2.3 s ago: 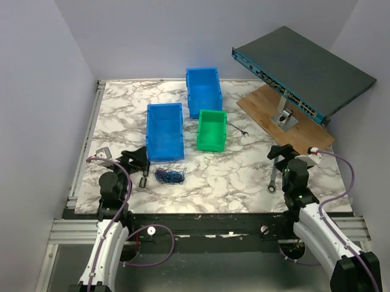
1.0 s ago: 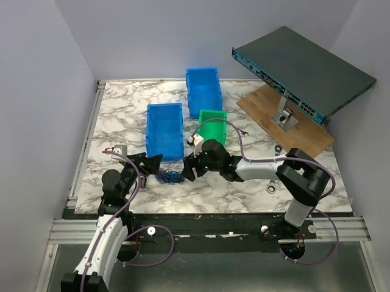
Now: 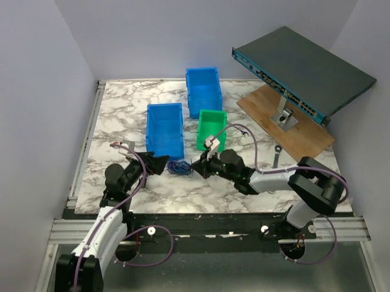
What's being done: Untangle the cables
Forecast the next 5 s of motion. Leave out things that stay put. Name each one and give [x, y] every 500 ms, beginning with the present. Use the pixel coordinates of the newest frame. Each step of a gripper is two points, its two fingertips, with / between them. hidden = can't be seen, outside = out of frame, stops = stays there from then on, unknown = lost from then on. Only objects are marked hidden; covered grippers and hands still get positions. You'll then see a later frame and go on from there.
thin black cable: [180, 168] [199, 159] [210, 156] [209, 161] [205, 168] [202, 176] [200, 175] [204, 167] [202, 160] [200, 157] [196, 163]
thin blue cable: [179, 168] [198, 159] [209, 156] [208, 161] [204, 169] [201, 177] [199, 176] [204, 167] [200, 160] [195, 158] [191, 165]
thin purple cable: [179, 168] [198, 159] [209, 156] [208, 162] [204, 170] [201, 178] [199, 176] [203, 168] [200, 161] [195, 160] [191, 166]
robot's left gripper: [154, 152]/[168, 155] [168, 151]/[182, 158] [176, 151]/[188, 159] [184, 153]/[196, 161] [191, 156]/[199, 169] [198, 165]/[198, 166] [197, 166]/[197, 166] [195, 164]/[195, 164] [179, 154]/[179, 154] [164, 151]/[164, 151] [176, 158]/[176, 158]
robot's right gripper: [191, 165]/[191, 165] [208, 154]/[208, 154] [217, 150]/[217, 150] [216, 152]/[216, 152] [201, 161]/[201, 161] [199, 164]/[201, 161] [200, 176]/[207, 167] [209, 168]/[209, 168] [239, 154]/[240, 154] [258, 155]/[258, 155] [223, 165]/[239, 159]

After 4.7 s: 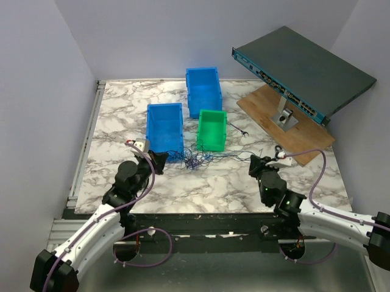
thin black cable: [200, 158] [195, 166] [195, 165] [206, 159] [228, 157] [218, 156] [207, 164] [203, 167] [211, 159] [205, 165] [195, 169]
thin blue cable: [194, 159] [190, 167] [194, 165] [205, 159] [223, 158] [214, 161] [201, 174] [201, 177] [213, 167] [212, 170] [205, 175]
thin purple cable: [194, 161] [190, 167] [193, 166] [205, 160] [228, 159] [221, 162] [204, 168] [194, 171] [188, 159] [183, 165] [184, 169]
robot's left gripper: [167, 153]/[167, 153] [179, 159]/[179, 159] [184, 159]/[184, 159] [178, 157]/[178, 157] [159, 155]/[159, 155] [170, 156]/[182, 162] [177, 156]/[188, 165] [190, 160]/[190, 160] [168, 149]/[168, 149] [167, 154]/[167, 154] [180, 157]/[180, 157]
robot's right gripper: [253, 155]/[254, 155] [211, 173]/[227, 163] [196, 182]/[208, 169] [219, 159]/[220, 159] [242, 155]/[243, 155] [229, 152]/[229, 152] [208, 155]/[208, 155] [203, 162]/[203, 162] [251, 157]/[251, 157] [238, 161]/[256, 164] [189, 178]/[202, 166]

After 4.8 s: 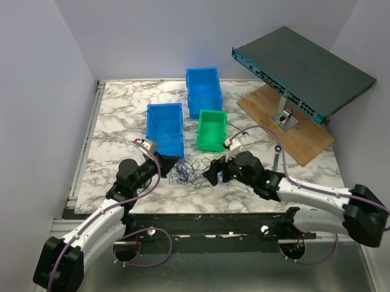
thin black cable: [195, 170] [194, 166] [211, 155] [208, 158] [203, 164] [203, 169] [201, 172] [195, 175] [192, 164] [190, 154] [188, 155]
thin blue cable: [204, 176] [206, 175] [217, 170] [221, 171] [220, 177] [219, 182] [219, 183] [215, 185] [214, 175] [218, 164] [221, 161]
thin purple cable: [182, 171] [188, 165] [212, 156] [212, 159] [209, 164] [208, 168] [205, 171] [200, 172] [200, 167] [208, 161] [211, 161]
robot's left gripper: [178, 157]/[178, 157] [180, 156]/[180, 156] [162, 154]/[162, 154] [157, 153]/[157, 153] [164, 153]/[176, 157] [189, 158]/[200, 168] [203, 164]/[205, 166] [196, 166]/[196, 166] [181, 159]/[181, 159] [151, 153]/[151, 153] [150, 153]/[150, 153]
robot's right gripper: [203, 173]/[219, 164] [192, 172]/[192, 171] [224, 151]/[225, 151] [224, 151]/[235, 151] [219, 157]/[220, 157] [210, 162]/[211, 161] [207, 164]/[208, 164] [197, 166]/[209, 158] [203, 160]/[215, 156] [226, 147]/[238, 149] [243, 148]/[254, 153]

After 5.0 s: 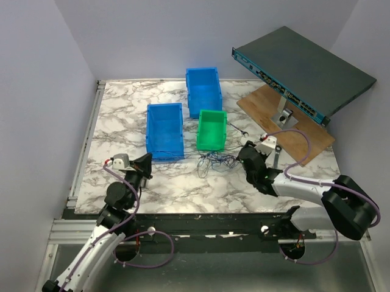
thin black cable: [188, 155] [188, 163] [189, 171] [190, 173] [190, 173] [188, 173] [187, 173] [186, 173] [186, 173] [186, 173] [189, 147]
thin blue cable: [221, 161] [219, 166] [216, 168] [214, 168] [214, 168] [212, 168] [211, 168] [210, 169] [210, 169] [211, 169] [219, 164]
thin purple cable: [211, 161] [211, 168] [209, 170] [209, 170] [209, 170] [208, 170] [207, 171] [205, 171] [205, 171] [205, 171] [214, 164]
robot's left gripper: [150, 153]/[150, 153] [166, 155]/[166, 155] [168, 155]/[175, 158] [176, 154]/[185, 158] [186, 161]/[195, 166] [185, 165]/[188, 167] [185, 161]/[189, 163] [183, 163]/[188, 165] [186, 165]/[186, 165] [184, 160]/[184, 160] [185, 131]/[185, 131]
robot's right gripper: [243, 148]/[254, 153] [235, 149]/[246, 150] [223, 153]/[235, 151] [216, 157]/[227, 154] [216, 156]/[228, 152] [216, 156]/[228, 152] [210, 160]/[223, 155] [206, 164]/[216, 159] [206, 166]/[214, 161] [206, 163]/[217, 158] [212, 158]/[228, 157]

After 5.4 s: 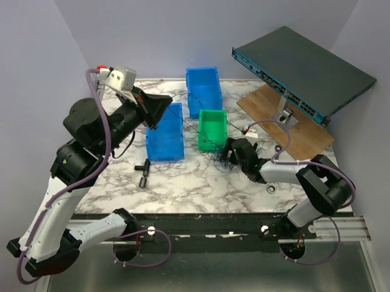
thin black cable: [193, 122] [170, 118] [139, 127] [166, 154] [181, 168] [184, 171] [183, 172] [182, 173] [182, 174] [183, 178] [186, 179]
thin blue cable: [227, 158] [239, 151] [246, 153] [241, 164] [240, 167] [236, 168] [230, 170] [225, 172] [223, 169] [235, 148] [234, 140]
thin purple cable: [222, 158] [234, 149] [240, 153] [230, 166] [227, 169] [224, 171] [221, 172] [219, 173] [218, 171] [229, 156] [229, 152]
robot's left gripper: [170, 97]/[170, 97] [127, 92]/[127, 92] [73, 103]/[73, 103] [133, 127]/[133, 127] [162, 160]/[179, 164] [176, 164]/[191, 171] [179, 165]/[192, 173] [180, 159]/[194, 168] [177, 159]/[192, 167] [183, 163]/[196, 172] [198, 165]/[208, 176]
robot's right gripper: [223, 151]/[240, 154] [249, 145]/[264, 155] [261, 147]/[273, 160] [258, 147]/[272, 159] [244, 146]/[260, 153] [232, 149]/[248, 150] [222, 151]/[240, 148] [227, 159]/[246, 165] [240, 161]/[242, 162] [246, 128]/[247, 128] [242, 121]/[243, 122]

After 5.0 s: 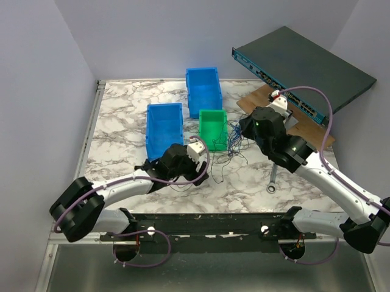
thin black cable: [186, 179] [176, 172] [170, 165] [173, 165] [182, 177] [185, 178] [185, 179] [184, 182] [167, 172] [148, 158] [139, 152]
thin blue cable: [234, 140] [246, 154] [250, 166] [243, 170] [232, 174] stops
thin purple cable: [229, 151] [236, 160] [240, 172] [237, 179] [228, 181] stops
robot's left gripper: [197, 165]/[208, 176] [198, 174]/[198, 174] [165, 156]/[165, 156] [171, 157]/[171, 157] [170, 173]/[183, 174] [168, 179]/[188, 179] [174, 177]/[194, 180] [189, 179]/[189, 179] [175, 164]/[176, 164] [143, 145]/[143, 145] [147, 143]/[147, 143]
robot's right gripper: [242, 121]/[243, 122] [259, 127]/[260, 128] [288, 157]/[289, 158] [251, 147]/[253, 148] [230, 148]/[249, 151] [231, 151]/[249, 152] [229, 151]/[247, 152] [230, 150]/[248, 151] stops

